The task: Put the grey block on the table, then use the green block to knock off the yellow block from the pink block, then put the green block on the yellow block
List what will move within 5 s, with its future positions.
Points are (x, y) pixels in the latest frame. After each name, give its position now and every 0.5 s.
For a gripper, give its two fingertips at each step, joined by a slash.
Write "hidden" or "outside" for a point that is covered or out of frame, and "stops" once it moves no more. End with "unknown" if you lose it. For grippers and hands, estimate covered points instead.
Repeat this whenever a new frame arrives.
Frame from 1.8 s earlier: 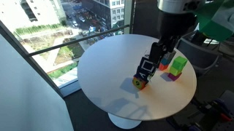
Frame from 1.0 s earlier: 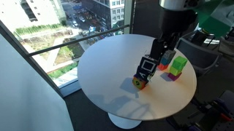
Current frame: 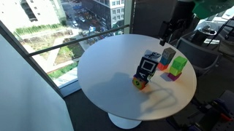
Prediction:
gripper: (177, 39)/(163, 45) (179, 41)/(164, 45) (178, 43)/(164, 47) (178, 44)/(164, 47) (179, 44)/(165, 47) (176, 45)/(163, 48) (174, 46)/(162, 49) (176, 47)/(164, 49) (176, 49)/(164, 52) stops

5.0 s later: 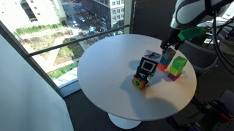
grey block: (169, 54) (169, 54) (168, 52) (171, 51) (174, 50) (178, 50) (183, 55) (187, 60) (188, 61) (186, 66) (184, 73)
gripper: (176, 50)/(164, 53) (173, 52)/(165, 54) (171, 51)/(165, 53) (172, 48)/(165, 50) (176, 44)/(169, 46) (182, 48)/(175, 50) (188, 52)/(182, 56) (190, 57)/(184, 61) (190, 58)/(184, 62) (190, 61)/(184, 65) (188, 68)/(182, 73)

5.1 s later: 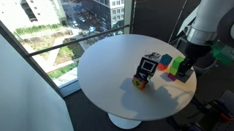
grey block: (184, 75) (181, 81) (178, 86) (174, 89) (172, 91) (171, 92) stops
gripper: (187, 71)/(181, 76) (184, 77)/(179, 82) (181, 82)/(176, 87) (177, 86)/(171, 90) (175, 89)/(169, 93) (177, 86)/(167, 93) (178, 80)/(168, 87) (184, 73)/(172, 80) (189, 65)/(176, 72) (188, 61)/(176, 67) (184, 59)/(173, 65)

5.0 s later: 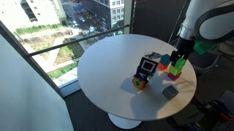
green block: (180, 63) (180, 63) (180, 63) (180, 63) (180, 63) (180, 63) (179, 63) (179, 63) (179, 62) (181, 60) (185, 59)
gripper: (184, 59)/(173, 65) (184, 57)/(173, 63) (182, 56)/(172, 62) (184, 55)/(174, 61) (188, 56)/(177, 61) (188, 57)/(178, 63) (186, 59)/(177, 65) (184, 63)/(178, 66) (184, 62)/(178, 65) (186, 61)/(180, 64) (190, 60)/(184, 62)

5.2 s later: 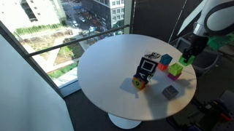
green block: (186, 59) (188, 62) (187, 64) (184, 66) (180, 68) (177, 69) (178, 72) (178, 75) (176, 75) (173, 74) (171, 73)
yellow block: (176, 70) (176, 70) (176, 70) (173, 71) (164, 78) stops
gripper: (192, 60)/(185, 62) (193, 62)/(186, 64) (192, 65)/(186, 67) (188, 66)/(182, 69) (184, 67)/(179, 71) (182, 68)/(176, 72) (183, 71)/(178, 75) (183, 74)/(178, 79) (179, 74)/(173, 78) (178, 73)/(171, 77) (175, 73)/(168, 76)

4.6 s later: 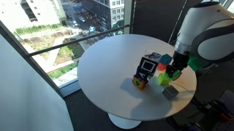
green block: (173, 74) (170, 73) (167, 72) (167, 72) (167, 72) (168, 73) (168, 73) stops
gripper: (178, 74)/(170, 77) (175, 73)/(167, 76) (172, 73)/(165, 75) (172, 72)/(164, 75) (172, 72)/(165, 74) (173, 73)/(164, 74) (173, 74)/(165, 75) (173, 75)/(165, 76) (175, 74)/(164, 76) (177, 73)/(163, 75) (180, 71)/(166, 74)

